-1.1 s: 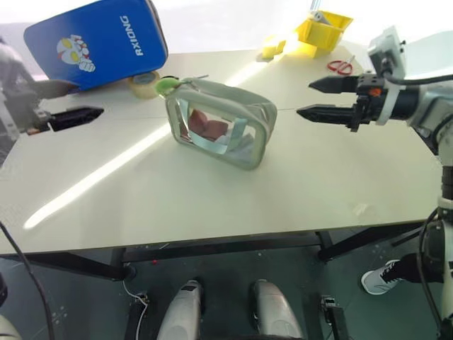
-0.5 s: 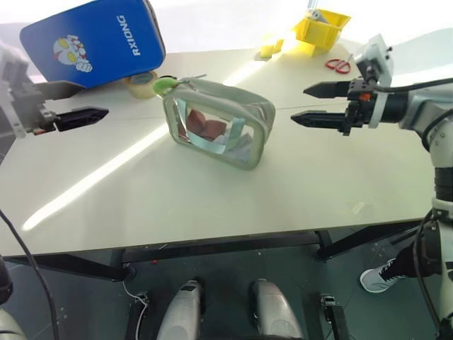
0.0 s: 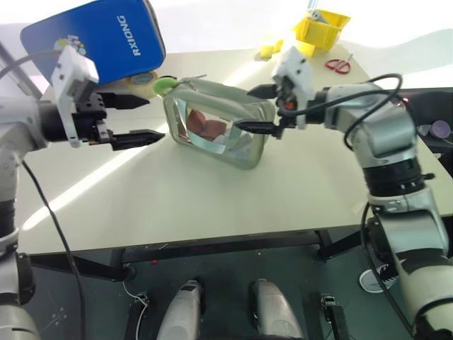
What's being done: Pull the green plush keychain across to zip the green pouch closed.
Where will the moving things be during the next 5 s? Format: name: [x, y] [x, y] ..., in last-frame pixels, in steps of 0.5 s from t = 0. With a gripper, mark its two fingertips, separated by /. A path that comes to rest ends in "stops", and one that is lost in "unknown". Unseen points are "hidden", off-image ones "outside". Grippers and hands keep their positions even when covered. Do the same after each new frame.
green pouch with clear window: [219, 123] [212, 127] [203, 133] [195, 146] [195, 146] [195, 146] [195, 144] [191, 141] [192, 144] stops
green plush keychain: [166, 86] [156, 94] [143, 106] [130, 131] [130, 131] [130, 131] [129, 130] [125, 120] [125, 126] [125, 127] [127, 111]
left gripper: [150, 102]/[166, 135] [132, 106]/[150, 137] [104, 108]/[126, 136] [99, 114]/[122, 141] [96, 121]/[118, 148] [116, 121]/[135, 147] [130, 128]/[145, 151] [135, 126]/[138, 131] [134, 131]/[137, 136] [132, 130]/[134, 137] [128, 110]/[131, 113]
right gripper: [246, 93]/[234, 124] [237, 107]/[229, 126] [231, 120]/[229, 127] [226, 127]/[225, 135] [230, 110]/[234, 149] [241, 120]/[242, 147] [245, 128]/[242, 135] stops

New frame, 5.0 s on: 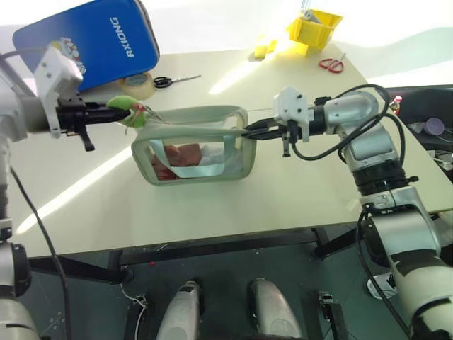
green plush keychain: [127, 111] [157, 120] [165, 122] [166, 123] [165, 119] [165, 117] [174, 110] [207, 101] [268, 121] hidden [256, 162]
left gripper: [128, 110]/[131, 113] [155, 112]/[162, 133] [150, 115]/[160, 142] [143, 136]/[149, 147] [139, 139]/[143, 144] [138, 137]/[141, 143] [139, 138]/[142, 144] [139, 140]/[142, 145] [138, 139]/[142, 145] [139, 139]/[143, 144] [136, 135]/[144, 149]
right gripper: [243, 128]/[241, 135] [242, 128]/[240, 135] [242, 128]/[239, 135] [242, 127]/[240, 134] [230, 108]/[228, 130] [190, 86]/[192, 129] [169, 93]/[172, 125] [210, 98]/[208, 106] [266, 126]/[263, 133] [253, 142]/[250, 153] [287, 103]/[278, 137]

